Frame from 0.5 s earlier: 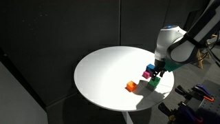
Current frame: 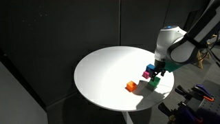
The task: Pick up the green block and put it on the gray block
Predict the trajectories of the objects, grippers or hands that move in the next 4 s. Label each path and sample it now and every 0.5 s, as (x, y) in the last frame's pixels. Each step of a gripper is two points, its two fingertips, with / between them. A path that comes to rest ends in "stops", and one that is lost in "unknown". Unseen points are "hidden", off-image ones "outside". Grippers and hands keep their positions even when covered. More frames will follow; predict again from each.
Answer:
gripper: (162, 76)/(153, 81) (162, 78)/(154, 83) (166, 75)/(158, 81) (169, 69)/(161, 75) (170, 62)/(161, 67) (171, 57)/(162, 61) (175, 55)/(165, 59) (183, 55)/(173, 59) (187, 53)/(178, 58)

